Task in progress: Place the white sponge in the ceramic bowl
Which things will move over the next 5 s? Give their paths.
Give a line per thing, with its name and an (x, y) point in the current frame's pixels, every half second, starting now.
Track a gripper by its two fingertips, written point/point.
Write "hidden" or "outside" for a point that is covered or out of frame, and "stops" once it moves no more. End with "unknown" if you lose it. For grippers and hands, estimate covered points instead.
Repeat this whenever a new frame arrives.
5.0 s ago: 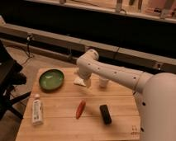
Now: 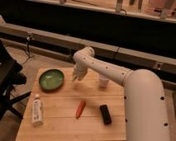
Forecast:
white sponge: (76, 77) (75, 76) (73, 76) (71, 76) (69, 76) (67, 76) (65, 76) (63, 76) (61, 76) (59, 76) (57, 75)
robot's right gripper: (78, 82)/(77, 81) (77, 81)/(76, 80) (75, 80)/(74, 79) (73, 79)/(71, 78) (71, 78)/(69, 77) (68, 78)/(67, 77) (66, 77)/(65, 77) (64, 77)/(62, 77) (62, 78)/(60, 77) (61, 78)/(59, 77) (60, 78)/(59, 77)

